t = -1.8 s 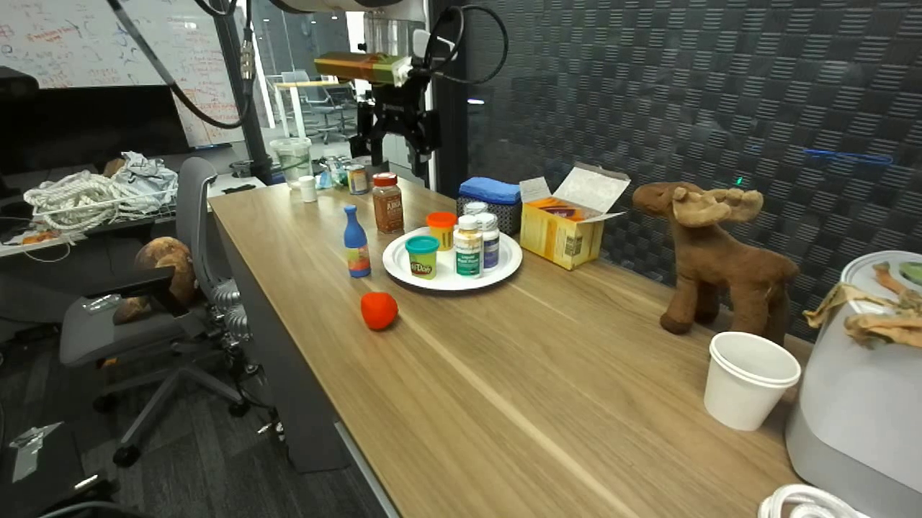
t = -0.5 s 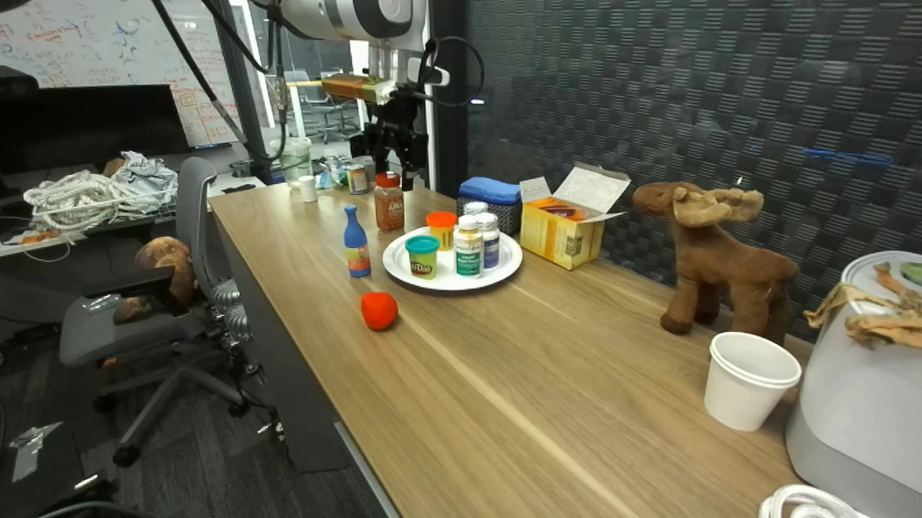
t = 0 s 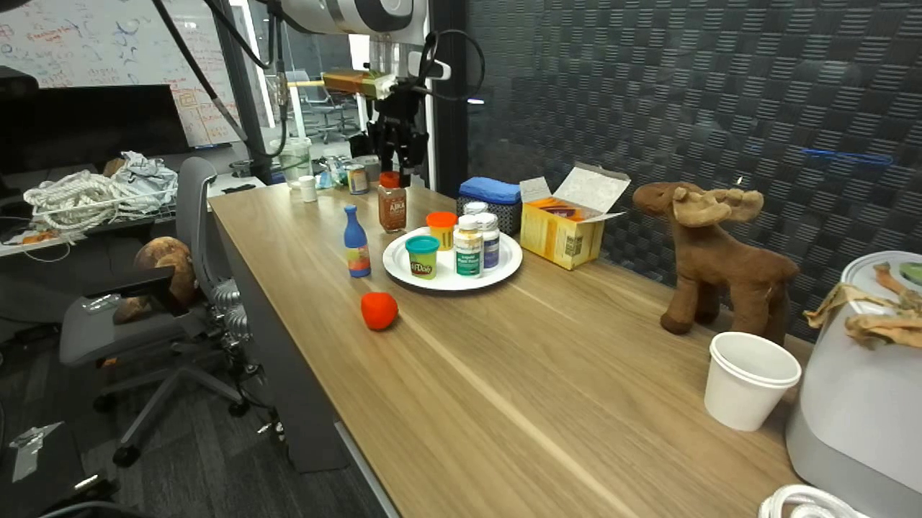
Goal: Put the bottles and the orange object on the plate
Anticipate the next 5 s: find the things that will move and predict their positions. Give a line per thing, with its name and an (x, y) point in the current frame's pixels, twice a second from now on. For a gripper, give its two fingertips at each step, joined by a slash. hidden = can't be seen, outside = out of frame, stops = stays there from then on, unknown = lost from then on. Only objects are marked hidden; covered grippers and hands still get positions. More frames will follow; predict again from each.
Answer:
spice jar with red lid: (392, 203) (403, 187) (419, 170) (426, 180) (433, 189) (443, 199) (449, 213) (443, 228) stops
gripper: (405, 187)/(389, 181) (416, 169)/(399, 165) (433, 150)/(415, 149) (447, 148)/(428, 148) (447, 156)/(428, 156) (459, 175)/(438, 174) (464, 188)/(443, 187) (460, 207)/(438, 204) (458, 210)/(429, 204) (466, 199)/(422, 192) (458, 160)/(415, 155)

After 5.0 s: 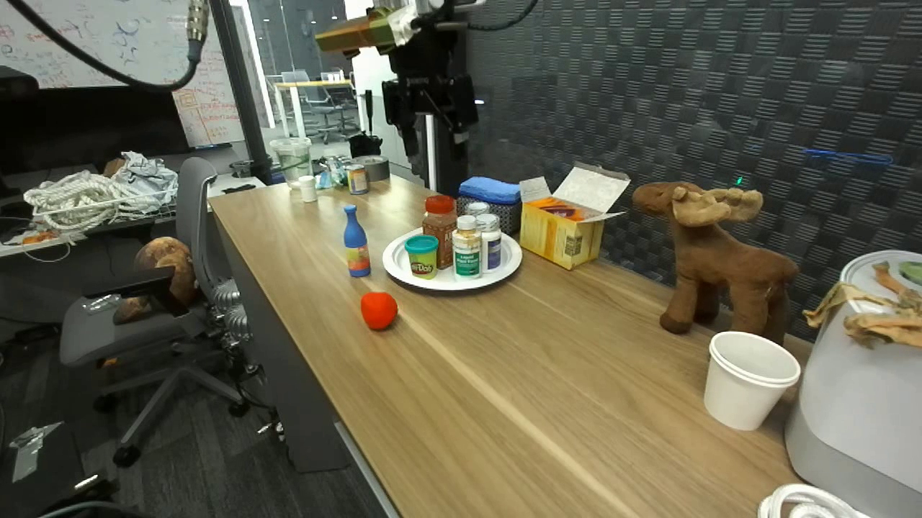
red-orange toy fruit: (379, 311) (379, 311) (379, 311) (379, 311) (379, 311) (379, 311) (389, 294) (400, 276) (417, 258) (423, 259) (432, 263)
gripper: (458, 160)/(415, 155) (406, 194)/(367, 184) (410, 257)/(369, 237) (421, 306)/(378, 274) (403, 320)/(362, 283) (388, 332)/(358, 302) (389, 330)/(366, 310) (413, 294)/(387, 280) (430, 273)/(405, 260) (433, 276)/(409, 262) (439, 278)/(403, 257)

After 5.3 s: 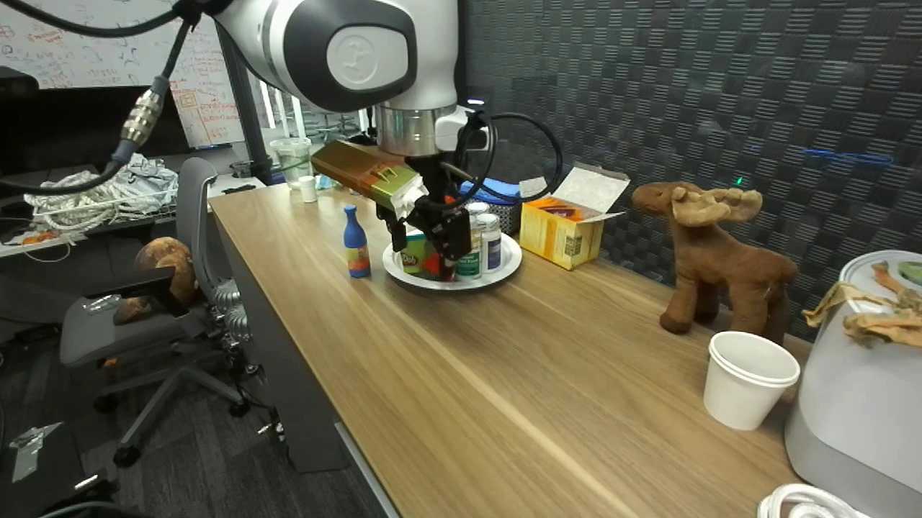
blue toy bottle: (356, 243) (356, 243) (356, 243) (356, 243) (356, 243) (356, 243) (356, 243) (356, 243) (356, 243) (363, 234) (379, 215)
gripper: (444, 276)/(401, 252) (451, 263)/(406, 240) (453, 244)/(408, 221) (408, 203)/(377, 181) (349, 174)/(330, 159) (351, 196)/(332, 187) (361, 204)/(342, 195) (360, 211)/(343, 196) (353, 222)/(344, 210) (350, 222)/(347, 218) (362, 199)/(359, 196)

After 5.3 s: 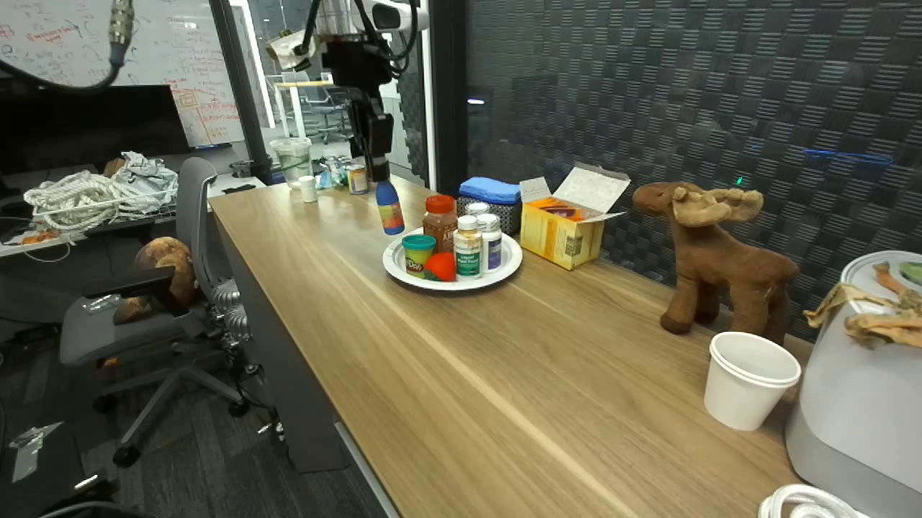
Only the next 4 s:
blue toy bottle: (389, 203) (404, 210) (416, 217) (419, 226) stops
gripper: (382, 180)/(378, 177) (404, 185)/(400, 181) (413, 196)/(408, 192) (415, 209)/(411, 206) (418, 212)/(410, 205) (426, 206)/(403, 191) (408, 164)/(382, 152) (385, 140)/(359, 129) (385, 145)/(360, 134)

